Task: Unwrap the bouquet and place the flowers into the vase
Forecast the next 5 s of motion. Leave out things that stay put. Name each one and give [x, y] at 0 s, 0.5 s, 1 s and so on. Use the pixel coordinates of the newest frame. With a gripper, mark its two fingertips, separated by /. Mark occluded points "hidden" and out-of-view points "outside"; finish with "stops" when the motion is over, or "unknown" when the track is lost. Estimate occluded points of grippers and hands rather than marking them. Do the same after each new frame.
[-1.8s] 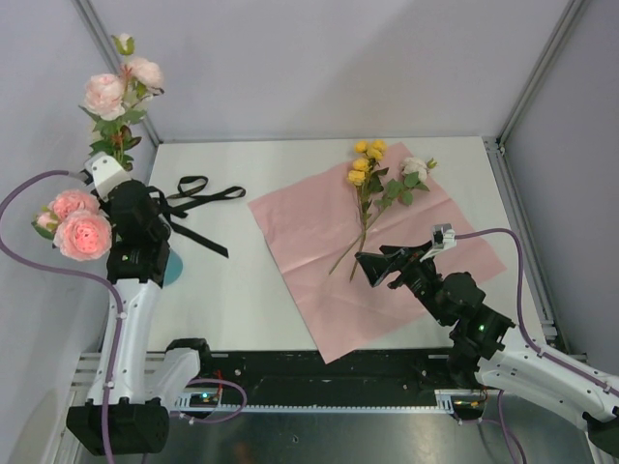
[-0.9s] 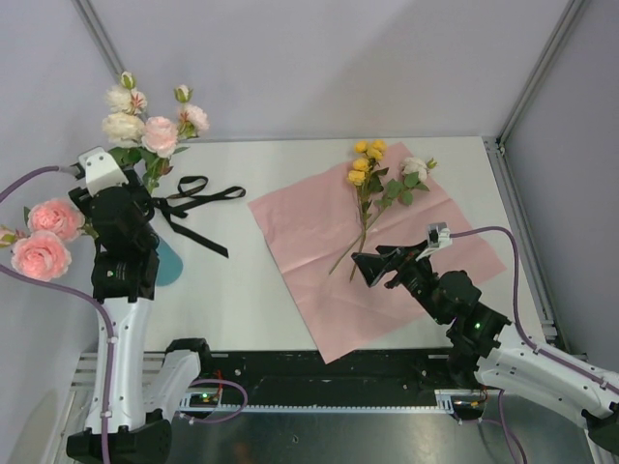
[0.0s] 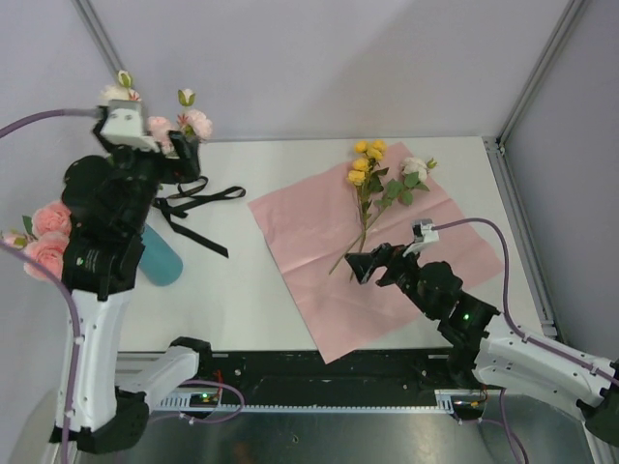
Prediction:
white rose stem: [393, 200] [393, 200] [393, 200] [393, 200] [393, 183] [359, 166] [312, 182] [289, 174] [240, 144] [134, 98] [108, 95]
robot's left gripper: [153, 131]/[197, 136] [247, 180]/[280, 200] [258, 235]/[286, 255] [255, 232]/[285, 250] [254, 230]/[283, 246] [276, 210]/[299, 223] [304, 208]/[315, 216] [313, 216]/[313, 216] [251, 179]/[251, 179] [152, 132]/[152, 132] [113, 125]/[113, 125]
robot's right gripper: [348, 253]/[373, 249] [359, 229]/[383, 232] [374, 221]/[387, 227] [375, 208]/[385, 216] [383, 202]/[383, 202] [364, 190]/[364, 190] [311, 239]/[311, 239] [306, 241]/[308, 240] [315, 252]/[331, 232] [325, 251]/[343, 233] [328, 252]/[346, 234]

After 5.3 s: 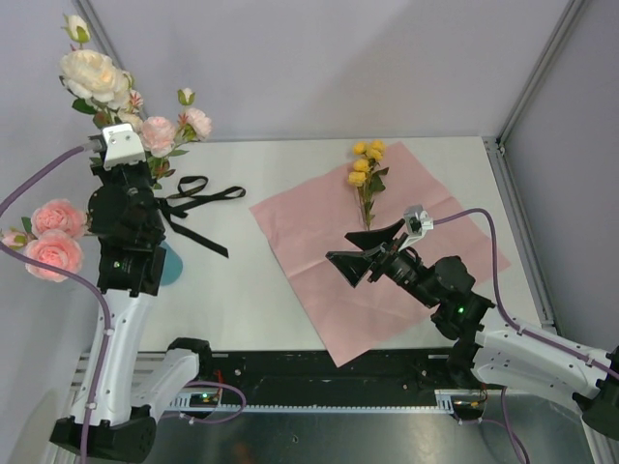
white rose stem: [103, 108] [99, 154] [103, 161] [108, 168] [114, 174] [121, 177] [129, 180] [134, 176] stops
yellow rose stem: [367, 193] [367, 193] [367, 193] [367, 193] [367, 193] [367, 193] [367, 193] [367, 193] [367, 193] [366, 189] [339, 184]
deep pink rose stem: [60, 239] [77, 231] [73, 234] [68, 237] [65, 239] [68, 239] [72, 239] [68, 238] [74, 235] [74, 236] [70, 238]
robot's left gripper: [115, 143]/[115, 143] [116, 187]/[116, 187] [102, 206]/[126, 190] [82, 185]/[122, 164] [117, 133]/[157, 131] [123, 130]/[159, 131] [103, 142]/[141, 137] [143, 155]/[184, 156] [190, 194]/[221, 202] [192, 200]/[222, 208] [209, 197]/[235, 205]
robot's right gripper: [328, 252]/[346, 234] [328, 252]/[346, 234] [330, 252]/[347, 234] [329, 249]/[348, 232] [329, 247]/[347, 233] [330, 247]/[349, 233] [332, 242]/[353, 231] [359, 213]/[381, 216] [365, 219]/[378, 222] [364, 225]/[364, 225] [353, 204]/[353, 204]

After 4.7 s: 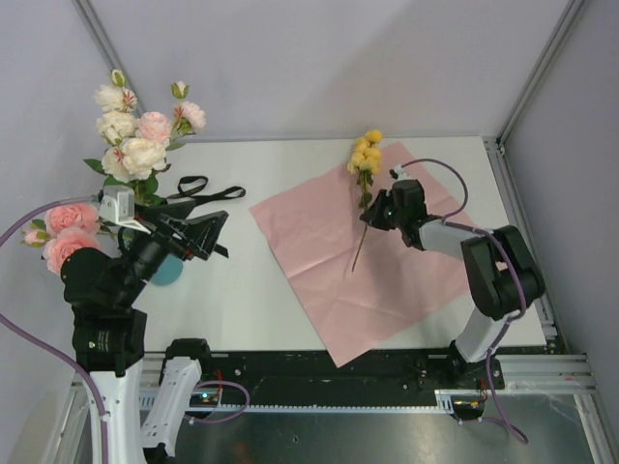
yellow rose stem: [365, 185] [317, 184] [278, 183] [275, 180] [279, 172] [190, 143] [103, 117] [70, 110] [74, 123] [88, 144] [80, 178]
deep pink rose stem: [74, 237] [67, 239] [65, 241] [72, 240] [71, 237] [71, 238] [71, 238] [71, 238] [71, 238] [71, 238] [49, 235]
robot's left gripper: [195, 200]/[225, 209] [231, 195]/[252, 202] [275, 205]/[287, 211] [283, 205]/[289, 209] [289, 205]/[289, 205] [230, 184]/[230, 184] [133, 158]/[133, 158] [74, 152]/[74, 152] [103, 158]/[103, 158] [111, 184]/[116, 182] [94, 202]/[133, 185]
robot's right gripper: [362, 217]/[362, 217] [332, 220]/[332, 220] [292, 251]/[292, 251] [291, 249]/[291, 249] [288, 250]/[288, 249] [291, 260]/[307, 240] [296, 262]/[313, 243] [299, 261]/[318, 242] [304, 259]/[322, 241] stops

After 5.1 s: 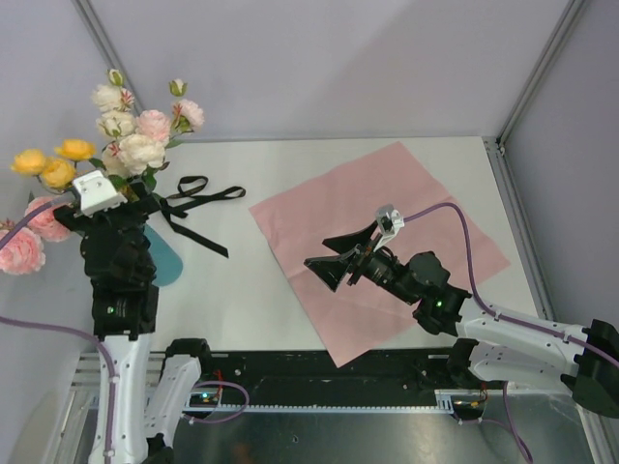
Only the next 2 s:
robot's left gripper: [86, 196]/[130, 177] [99, 176]/[151, 171] [196, 193]/[229, 205] [255, 233]/[281, 245] [251, 230]/[277, 241]
robot's right gripper: [306, 259]/[323, 241] [314, 254]/[337, 241] [363, 237]/[394, 233] [366, 242]/[398, 240] [368, 241]/[400, 239]

